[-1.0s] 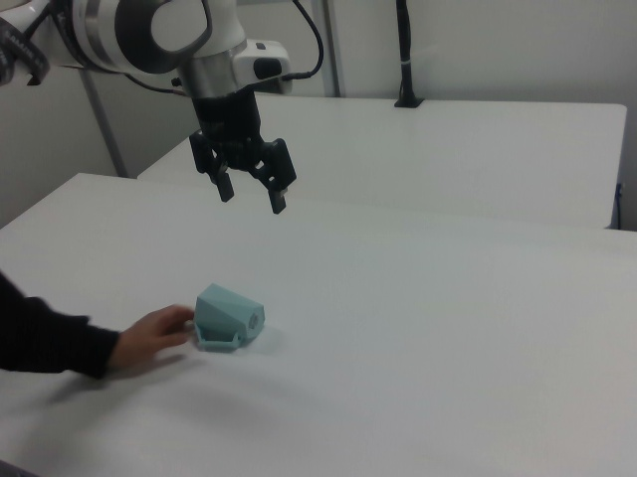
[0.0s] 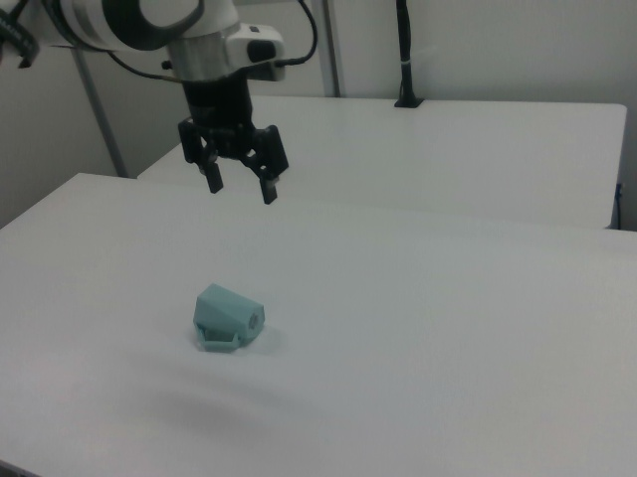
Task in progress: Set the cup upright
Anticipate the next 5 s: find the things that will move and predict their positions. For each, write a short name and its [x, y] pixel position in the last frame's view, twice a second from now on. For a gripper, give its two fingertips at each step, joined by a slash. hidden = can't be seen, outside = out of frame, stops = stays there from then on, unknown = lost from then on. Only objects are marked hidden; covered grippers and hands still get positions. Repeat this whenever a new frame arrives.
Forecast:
gripper: [267, 199]/[218, 189] [195, 182]/[159, 183] [165, 205]/[140, 220] [167, 235]/[151, 258] [181, 259]/[173, 283] [191, 269]/[188, 291] [209, 278]/[206, 299] [219, 284]/[217, 304] [228, 296]/[227, 300] [229, 296]/[229, 299] [225, 287]/[224, 288]

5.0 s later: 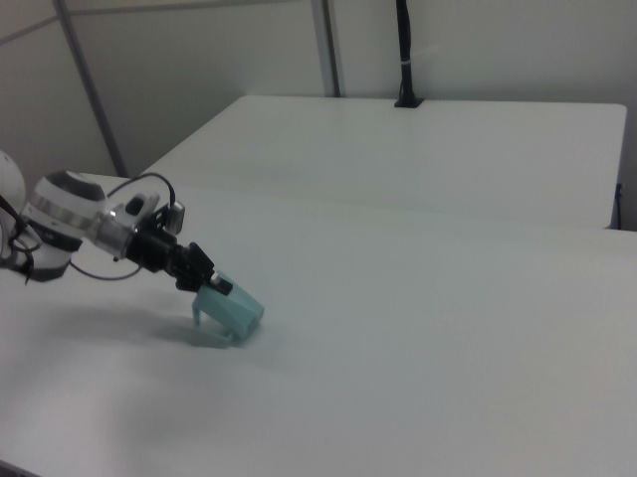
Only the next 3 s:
teal mug: [228, 307] [234, 292] [240, 278] [246, 282] [251, 297] stops
gripper: [226, 290]/[225, 292] [221, 256]/[220, 257] [240, 262]/[239, 261] [266, 292]/[265, 291] [267, 299]/[265, 297] [272, 308]/[250, 289] [270, 254]/[243, 231]

